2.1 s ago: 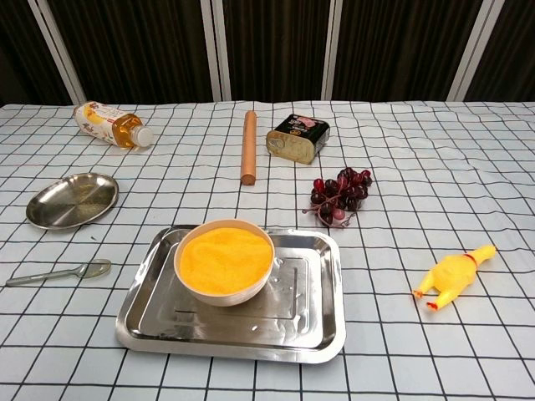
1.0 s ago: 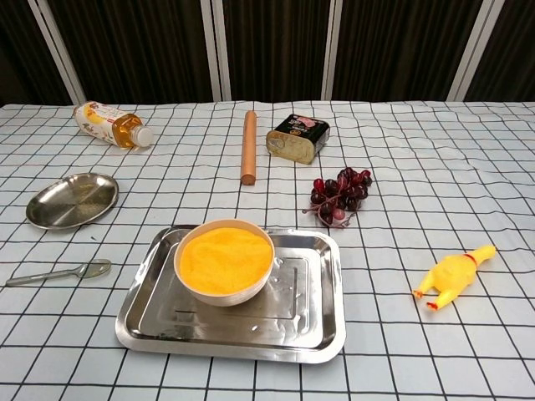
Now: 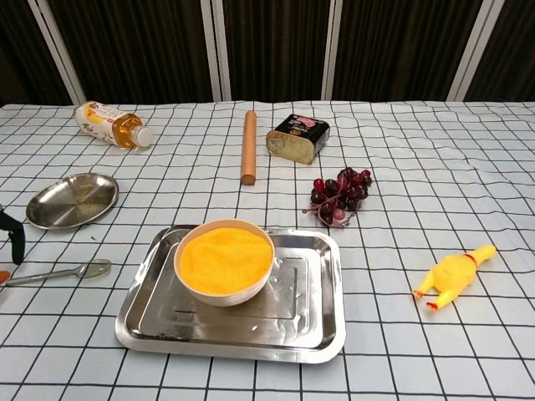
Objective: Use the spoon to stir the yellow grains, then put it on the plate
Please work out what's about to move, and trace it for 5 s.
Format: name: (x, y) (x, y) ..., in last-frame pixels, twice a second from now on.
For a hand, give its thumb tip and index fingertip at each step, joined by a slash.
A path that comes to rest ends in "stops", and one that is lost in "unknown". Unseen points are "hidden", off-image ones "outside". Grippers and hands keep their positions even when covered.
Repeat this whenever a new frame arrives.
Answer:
clear plastic spoon: (62, 272) (62, 272) (62, 272) (62, 272) (62, 272) (60, 276) (59, 268) (59, 221) (120, 167) (188, 188) (207, 201)
five-fingered robot hand: (8, 275)/(18, 262) (22, 278)/(30, 267) (30, 279)/(34, 268) (33, 284)/(37, 272) (33, 285)/(36, 274) (33, 286)/(35, 275) (32, 271)/(35, 262) (30, 220)/(34, 211) (92, 157)/(97, 149) (163, 166)/(170, 159) (188, 181)/(196, 173)

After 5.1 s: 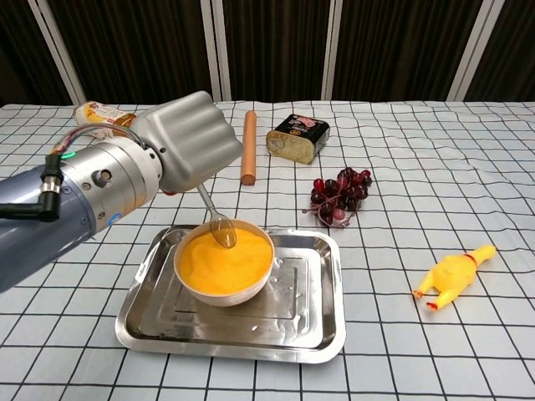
clear plastic spoon: (208, 203) (207, 195) (210, 201) (219, 213) (240, 211) (215, 192) (225, 208) (240, 206) (239, 202) (233, 213) (235, 223)
five-fingered robot hand: (191, 183)/(199, 175) (196, 174)/(205, 166) (204, 180)/(214, 173) (212, 193)/(223, 185) (234, 190)/(244, 183) (206, 170)/(216, 162) (219, 188)/(229, 180) (233, 184)/(243, 177) (231, 179)/(241, 172) (225, 191)/(235, 183) (227, 202)/(237, 195)

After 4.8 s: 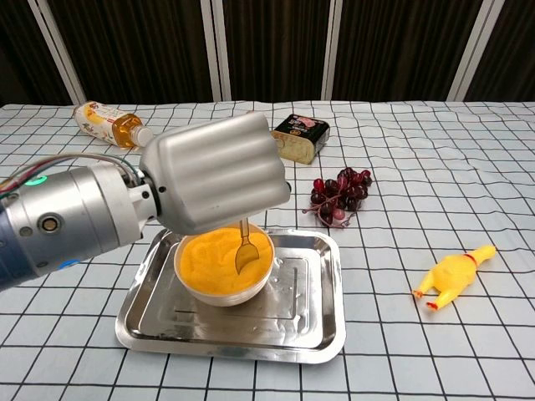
clear plastic spoon: (244, 226) (222, 219) (231, 203) (242, 222) (225, 226) (209, 212) (202, 203) (191, 200) (173, 189) (122, 166) (70, 166)
five-fingered robot hand: (237, 205)/(247, 197) (213, 198)/(223, 191) (221, 178)/(231, 170) (233, 198)/(243, 191) (216, 203)/(226, 195) (199, 188)/(209, 180) (191, 178)/(201, 170) (178, 169)/(188, 162) (156, 158)/(165, 152) (100, 141)/(107, 135) (45, 147)/(51, 142)

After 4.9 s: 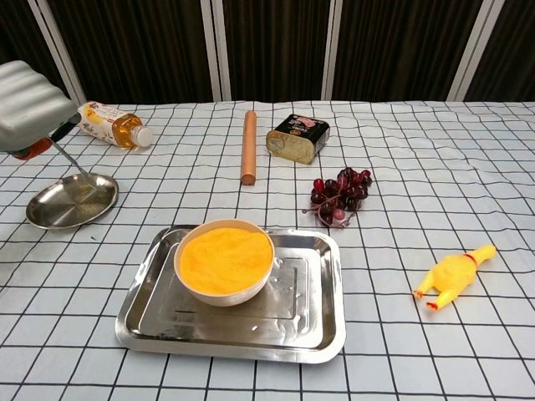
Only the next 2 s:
clear plastic spoon: (74, 163) (52, 180) (48, 185) (45, 200) (47, 205)
five-fingered robot hand: (49, 143)/(55, 138) (27, 165)/(33, 160) (20, 176)/(26, 162) (4, 156)/(12, 136) outside

